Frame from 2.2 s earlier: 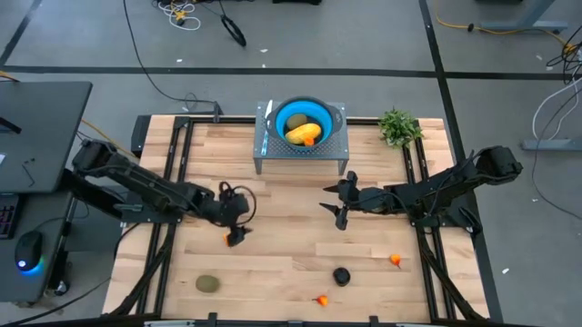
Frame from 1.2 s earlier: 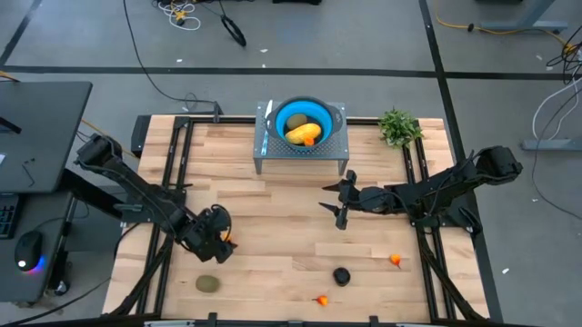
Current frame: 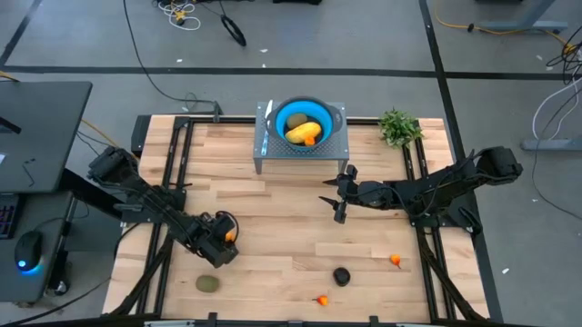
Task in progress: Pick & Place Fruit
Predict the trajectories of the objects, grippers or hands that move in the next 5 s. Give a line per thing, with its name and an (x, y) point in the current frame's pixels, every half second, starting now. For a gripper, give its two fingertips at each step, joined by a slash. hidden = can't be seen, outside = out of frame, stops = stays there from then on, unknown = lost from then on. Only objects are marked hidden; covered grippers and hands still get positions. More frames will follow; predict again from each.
small orange fruit: (228, 239) (228, 239) (233, 239) (245, 234) (259, 228) (276, 203) (287, 149) (285, 117) (291, 115) (291, 120) (290, 124)
robot's left gripper: (224, 233)/(233, 244) (225, 235)/(231, 243) (231, 236)/(236, 244) (239, 240)/(244, 248) (260, 227)/(263, 238) (275, 198)/(279, 209) (289, 142)/(296, 153) (285, 109)/(292, 118) (291, 112)/(297, 120) (292, 112)/(298, 120) (289, 113)/(299, 125)

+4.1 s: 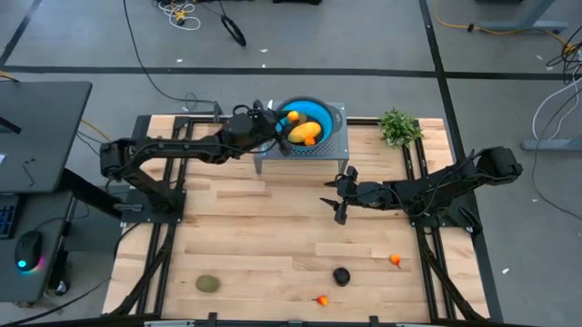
small orange fruit: (293, 116) (291, 121) (289, 125) (287, 129) stops
robot's left gripper: (293, 113)/(299, 121) (291, 113)/(298, 121) (288, 112)/(298, 125) (277, 143)/(283, 159) (258, 208)/(258, 224) (225, 248)/(226, 264) (202, 286)/(206, 301) (208, 279)/(212, 293) stops

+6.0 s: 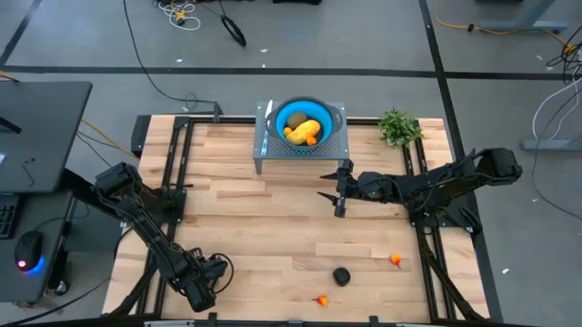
brown kiwi: hidden hidden hidden hidden hidden (291, 141) (295, 123) (297, 120) (299, 119) (296, 114) (292, 113)
robot's left gripper: (203, 277)/(208, 294) (205, 276)/(210, 290) (210, 278)/(214, 293) (238, 252)/(240, 268) (277, 185)/(282, 202) (289, 133)/(295, 150) (291, 113)/(298, 127) (299, 117)/(305, 131) (297, 114)/(304, 128) (294, 113)/(302, 126) (286, 108)/(296, 120)
robot's right gripper: (317, 192)/(320, 178) (317, 192)/(320, 178) (317, 192)/(319, 178) (317, 192)/(320, 178) (315, 189)/(319, 175) (317, 180)/(323, 168) (324, 160)/(333, 149) (316, 166)/(323, 153) (316, 159)/(323, 146) stops

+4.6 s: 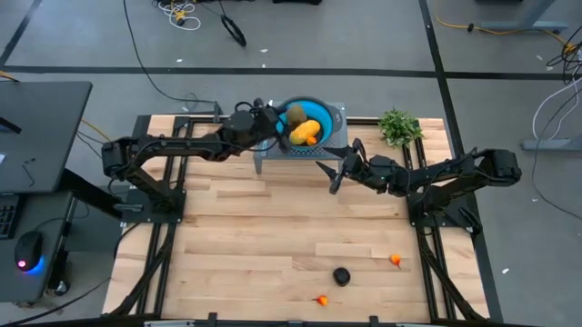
brown kiwi: (295, 113) (292, 113) (290, 122) (287, 131) stops
robot's left gripper: (291, 109)/(300, 122) (286, 108)/(297, 120) (284, 107)/(298, 123) (291, 115)/(302, 131) (300, 124)/(308, 142) (304, 136)/(310, 155) (287, 131)/(295, 152) (289, 145)/(296, 167) (292, 155)/(296, 178) (293, 163)/(296, 186) (291, 172)/(294, 195)
robot's right gripper: (316, 162)/(323, 149) (316, 159)/(324, 146) (316, 159)/(324, 146) (320, 150)/(329, 138) (312, 186)/(314, 172) (312, 196)/(313, 181) (313, 225)/(311, 210) (316, 237)/(314, 222) (319, 241)/(318, 225) (320, 244)/(320, 228) (323, 252)/(323, 236)

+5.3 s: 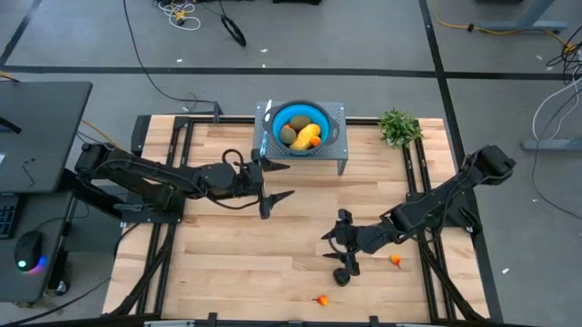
dark round fruit: (341, 276) (341, 276) (341, 276) (341, 276) (341, 276) (341, 276) (341, 276) (341, 276) (331, 255) (318, 228) (307, 198)
robot's left gripper: (289, 167)/(294, 190) (287, 159)/(294, 183) (287, 157)/(294, 181) (281, 151)/(290, 174) (281, 152)/(290, 174) (281, 152)/(290, 174) (280, 152)/(290, 174) (280, 152)/(290, 174) (280, 152)/(290, 174) (278, 150)/(288, 172) (268, 145)/(280, 166)
robot's right gripper: (324, 255)/(322, 239) (321, 250)/(320, 234) (323, 254)/(321, 237) (336, 264)/(333, 248) (344, 279)/(340, 258) (343, 286)/(339, 266) (341, 287)/(338, 267) (341, 285)/(337, 267) (341, 285)/(337, 267) (326, 264)/(325, 245) (298, 206)/(303, 189)

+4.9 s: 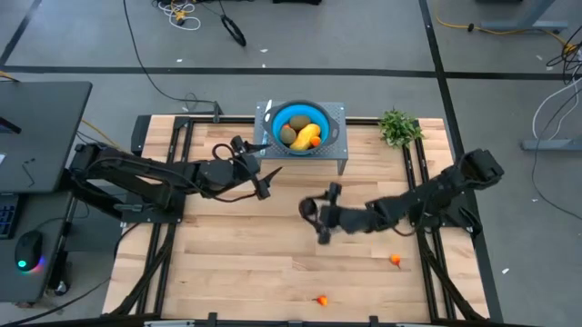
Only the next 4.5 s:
dark round fruit: (307, 207) (304, 162) (306, 132) (303, 124) (302, 126) (303, 127) (304, 126) (306, 123) (303, 124) (299, 124)
robot's right gripper: (302, 216)/(306, 198) (293, 171)/(303, 154) (298, 136)/(311, 122) (293, 132)/(304, 117) (294, 133)/(305, 118) (294, 134)/(305, 119) (296, 130)/(308, 117) stops

